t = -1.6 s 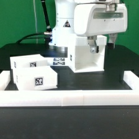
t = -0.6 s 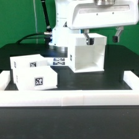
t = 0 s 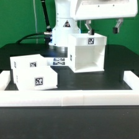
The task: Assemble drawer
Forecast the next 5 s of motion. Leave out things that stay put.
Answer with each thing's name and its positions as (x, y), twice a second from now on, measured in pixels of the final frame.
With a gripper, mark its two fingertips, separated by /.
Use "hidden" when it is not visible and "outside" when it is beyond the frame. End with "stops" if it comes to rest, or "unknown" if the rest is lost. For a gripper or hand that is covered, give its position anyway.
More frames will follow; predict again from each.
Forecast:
large white drawer housing: (87, 53) (87, 53) (87, 53) (87, 53) (86, 53) (85, 53) (85, 53) (88, 59) (94, 64) (98, 68) (101, 67)
gripper: (93, 36)/(113, 34) (95, 29)/(114, 28) (92, 31)/(110, 30) (92, 39)/(110, 38) (97, 38)/(105, 38) (100, 38)/(101, 38) (100, 39)/(101, 39) (105, 43)/(106, 43) (113, 47)/(114, 47) (119, 50)/(121, 49) (120, 49)/(122, 49)

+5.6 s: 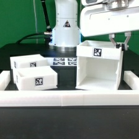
large white drawer housing: (100, 66) (104, 65) (107, 65) (111, 65) (116, 67) (118, 70) (119, 70) stops
gripper: (120, 50)/(122, 50) (120, 50)/(122, 49) (115, 50)/(116, 50) (115, 50)/(116, 50) (118, 53)/(119, 53) (122, 56)/(123, 56) (117, 54)/(124, 53) (95, 36)/(114, 30) (90, 38)/(113, 33) (77, 39)/(103, 35) (67, 42)/(92, 40)

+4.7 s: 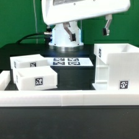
small white drawer with knob: (35, 78) (35, 78) (35, 78) (35, 78) (35, 78) (35, 78) (35, 78) (35, 78) (35, 78) (39, 73) (45, 69)
gripper: (76, 40)/(103, 35) (58, 44)/(82, 41) (56, 46)/(80, 43) (41, 59)/(63, 56) (36, 66)/(58, 63) (36, 75)/(56, 72) (36, 79)/(56, 77) (42, 79)/(52, 78) (47, 78)/(48, 78) (53, 75)/(54, 75) (55, 69)/(56, 69)

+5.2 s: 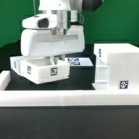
small white drawer with knob: (45, 70) (50, 71) (57, 74) (60, 75) (60, 75) (63, 76) (71, 78) (75, 81) (79, 83) (82, 84) (84, 84)
gripper: (55, 70)/(56, 69) (52, 70)/(53, 69) (52, 70)/(52, 70) (52, 72)/(52, 72) (54, 72)/(54, 72) (51, 72)/(51, 72) (63, 77)/(62, 76) (63, 78)/(63, 77) (70, 80)/(69, 79) (72, 81)/(71, 80) (73, 81)/(73, 80)

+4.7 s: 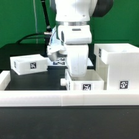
small white drawer with knob: (84, 84) (85, 84) (86, 84) (88, 84) (90, 84) (91, 84) (92, 85) stops
gripper: (73, 81)/(72, 80) (74, 81)/(73, 81) (73, 81)/(73, 81) (77, 81)/(76, 80) (77, 81)/(77, 80) (81, 81)/(80, 80) (80, 82)/(80, 81) (80, 82)/(79, 81) (83, 81)/(79, 73) (74, 66)/(70, 60) (62, 68)/(59, 61)

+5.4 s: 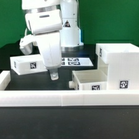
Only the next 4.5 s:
small white drawer with knob: (92, 85) (92, 85) (92, 85) (93, 85) (97, 85) (104, 84) (108, 84) (114, 84) (116, 84) (116, 84)
gripper: (53, 78)/(51, 69) (64, 85)/(60, 75) (70, 86)/(65, 76) (73, 90)/(68, 79) (77, 92)/(73, 82) (88, 91)/(84, 80) (90, 92)/(86, 80) (98, 91)/(93, 79) (76, 89)/(73, 78) (61, 73)/(62, 66)

